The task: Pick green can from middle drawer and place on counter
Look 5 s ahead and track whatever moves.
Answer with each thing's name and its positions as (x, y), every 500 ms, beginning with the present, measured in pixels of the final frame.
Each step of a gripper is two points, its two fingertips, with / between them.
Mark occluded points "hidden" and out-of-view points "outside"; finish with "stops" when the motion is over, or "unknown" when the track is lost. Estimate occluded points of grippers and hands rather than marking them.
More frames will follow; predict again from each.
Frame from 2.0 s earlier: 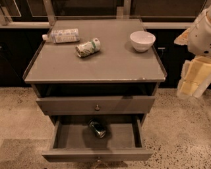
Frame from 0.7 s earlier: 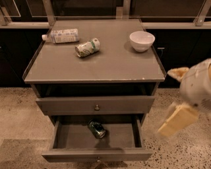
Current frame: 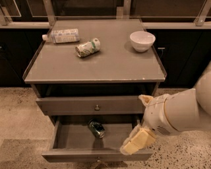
robot gripper: (122, 152)/(139, 97) (119, 151)/(138, 103) (117, 148)/(138, 106) (115, 144)/(139, 107) (110, 144)/(135, 111) (102, 145)/(128, 117) (100, 143)/(128, 119) (98, 144)/(127, 121) (93, 148)/(121, 127) (88, 151)/(114, 132) (88, 151)/(115, 132)

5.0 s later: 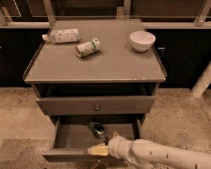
robot gripper: (88, 151)/(115, 132) (87, 144)/(112, 125) (85, 140)/(108, 119) (85, 139)/(109, 119) (86, 138)/(110, 118) (87, 137)/(110, 117) (86, 137)/(109, 118) (85, 137)/(105, 120) (87, 134)/(101, 123) (89, 132)/(100, 124) (93, 131)/(103, 123)

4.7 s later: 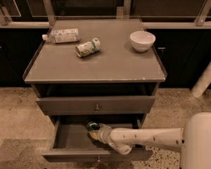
green can: (95, 128) (100, 126) (106, 126) (115, 127) (124, 129) (133, 131) (140, 129) (148, 123) (160, 109) (167, 97) (165, 87)
robot gripper: (89, 132)/(100, 124) (95, 130)/(105, 122) (101, 131)/(111, 123) (111, 132)/(120, 123) (121, 135)/(129, 125) (131, 137)/(138, 126) (138, 136)/(146, 124) (146, 129)/(154, 117) (158, 118)/(166, 103) (165, 107)/(173, 90) (162, 97)/(170, 79)

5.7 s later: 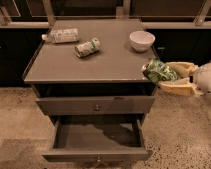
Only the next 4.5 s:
green can: (162, 73) (146, 65) (132, 64) (124, 65) (125, 66) (127, 65) (129, 64) (130, 64) (130, 65) (131, 68)
robot gripper: (159, 84)/(167, 63) (145, 75)/(149, 54) (133, 73)/(133, 53) (125, 73)/(124, 55) (126, 74)/(124, 55) (128, 72)/(127, 55) (130, 71)/(129, 54) (130, 71)/(129, 55) (130, 72)/(129, 55) (138, 82)/(131, 50)

